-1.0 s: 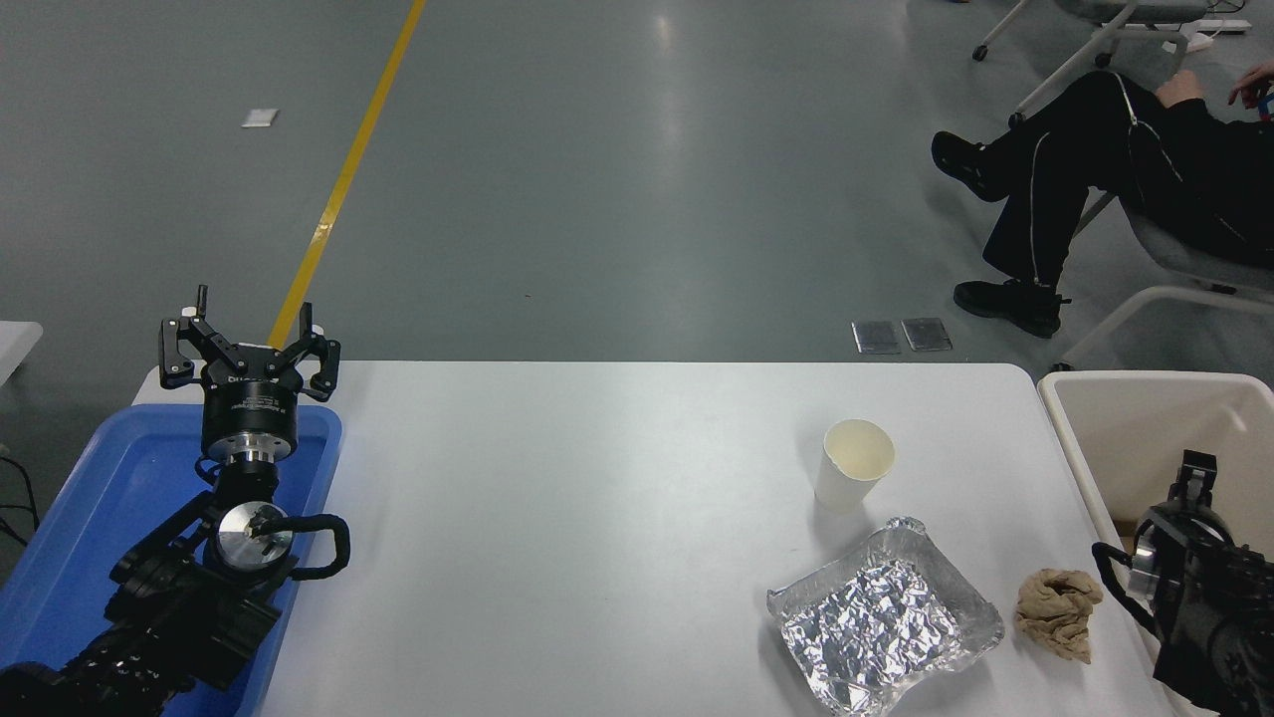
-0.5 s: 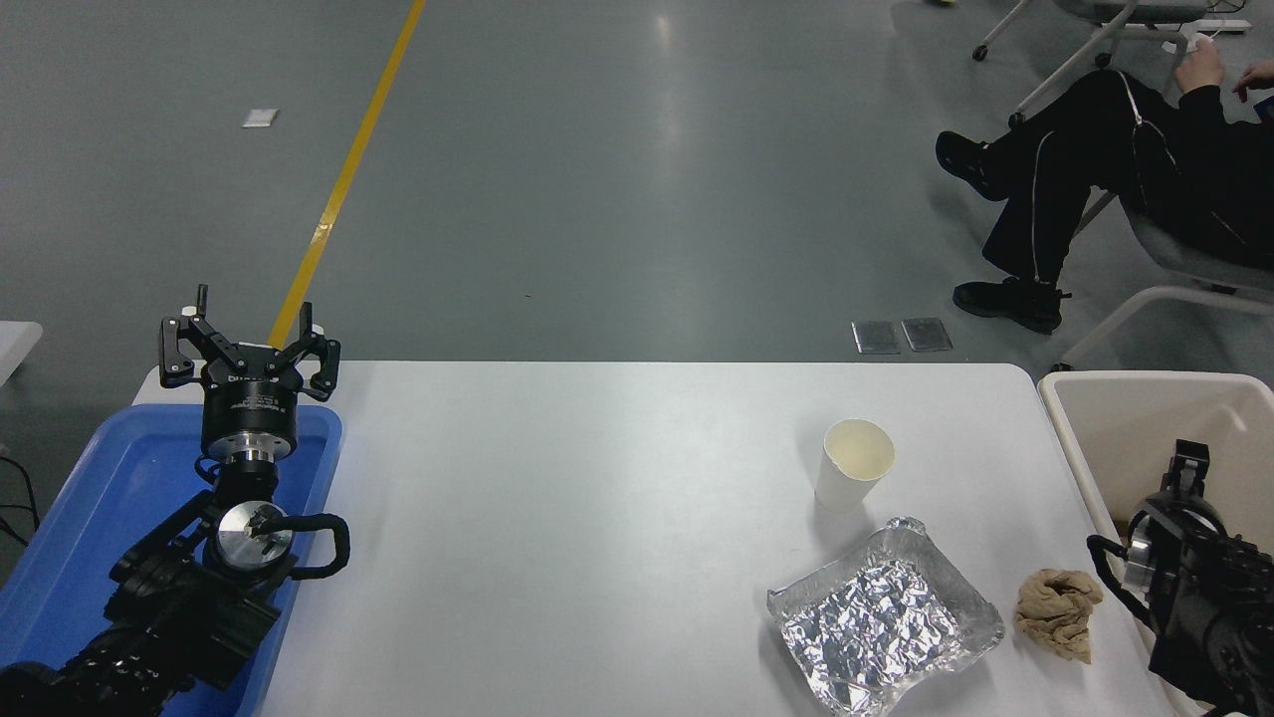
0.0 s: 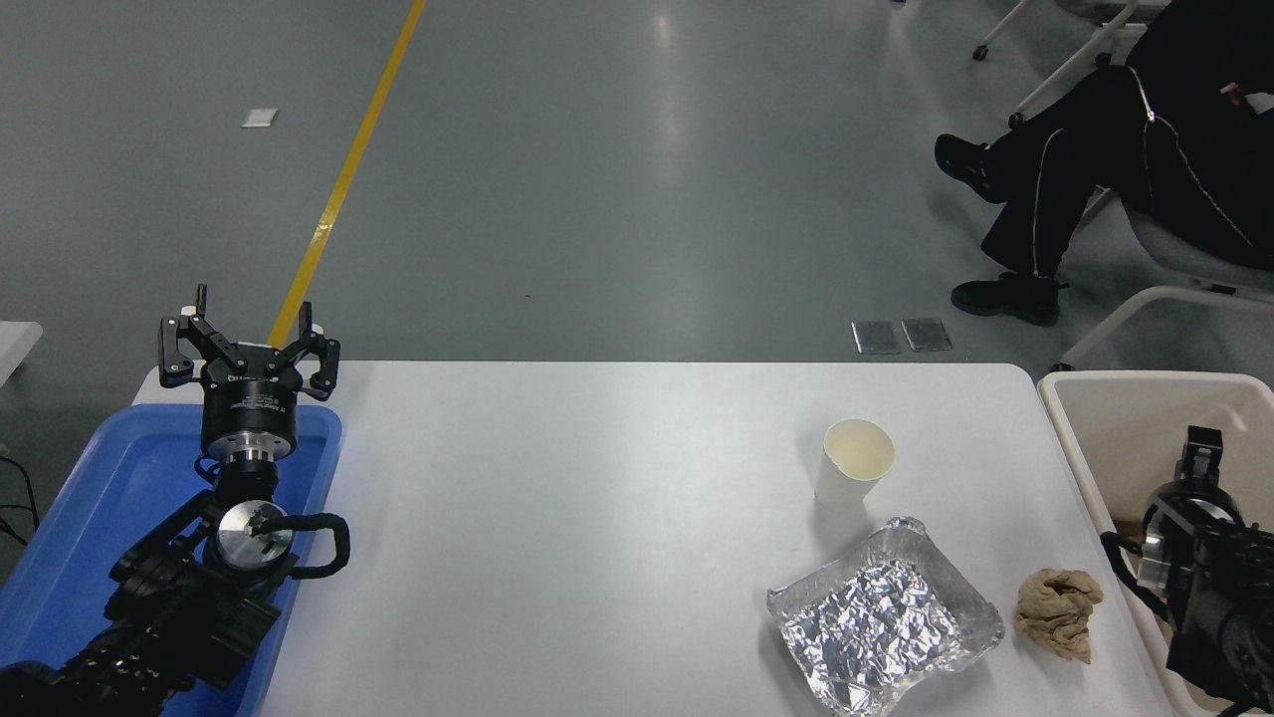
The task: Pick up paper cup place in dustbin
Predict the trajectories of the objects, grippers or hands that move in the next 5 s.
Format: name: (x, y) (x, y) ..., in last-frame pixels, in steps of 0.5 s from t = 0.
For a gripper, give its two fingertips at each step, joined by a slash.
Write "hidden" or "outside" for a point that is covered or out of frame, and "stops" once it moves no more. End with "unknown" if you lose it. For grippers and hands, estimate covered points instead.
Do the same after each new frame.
white paper cup: (852, 466) (852, 466) (852, 466) (852, 466) (852, 466) (852, 466) (852, 466) (852, 466) (852, 466) (854, 469) (876, 458)
right gripper: (1204, 428)/(1196, 450) (1202, 420)/(1194, 442) (1109, 333)/(1120, 351) (1003, 363)/(999, 383) (1061, 247)/(1129, 311) (1067, 261)/(1180, 291) (1018, 378)/(1114, 414) (930, 410)/(926, 432) (880, 428)/(876, 447) (868, 446)/(862, 464) (898, 438)/(891, 460)

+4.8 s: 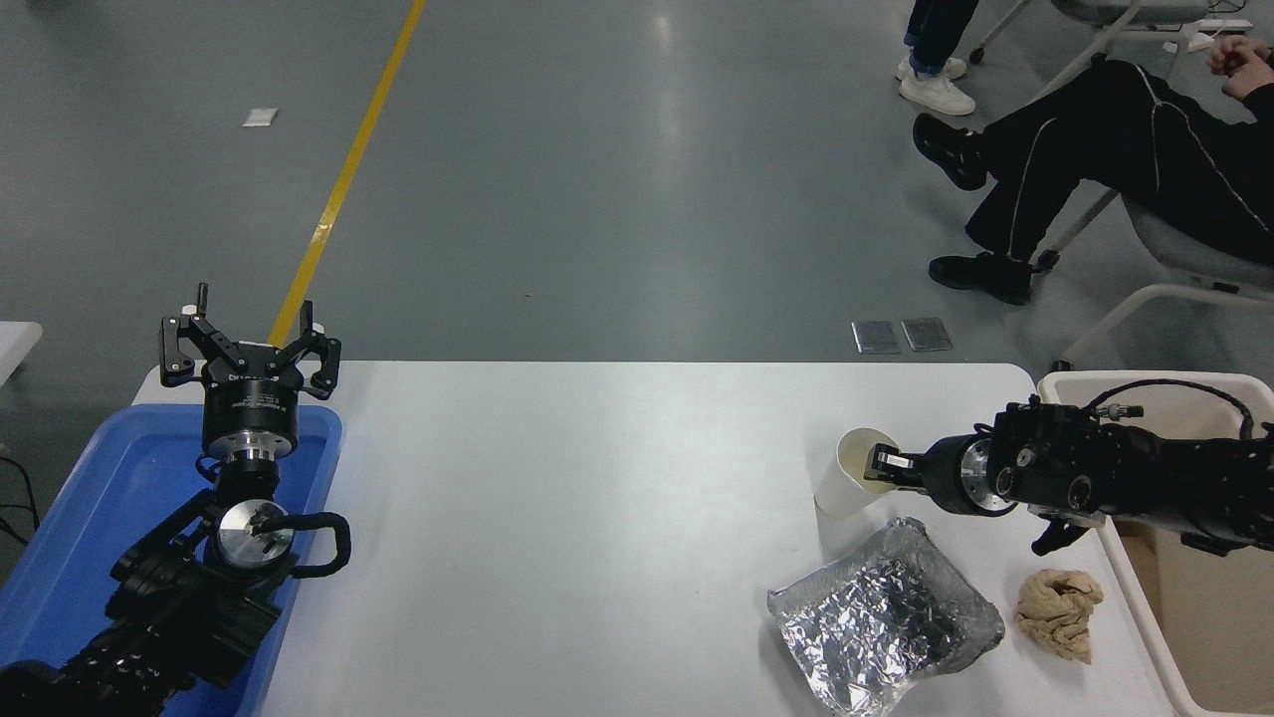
white paper cup: (856, 474) (905, 436) (962, 398) (1025, 375) (1074, 387) (1128, 412) (1178, 466) hidden hidden hidden hidden
right gripper: (874, 456)/(866, 474) (932, 412)/(926, 440) (1003, 358)/(1003, 399) (1084, 316)/(1087, 366) (1123, 337)/(1122, 380) (1156, 385)/(1152, 414) (1186, 454)/(1188, 478) (1192, 494)/(1205, 514) (1112, 399)/(1121, 417) (995, 327)/(996, 346) (914, 357)/(907, 386)

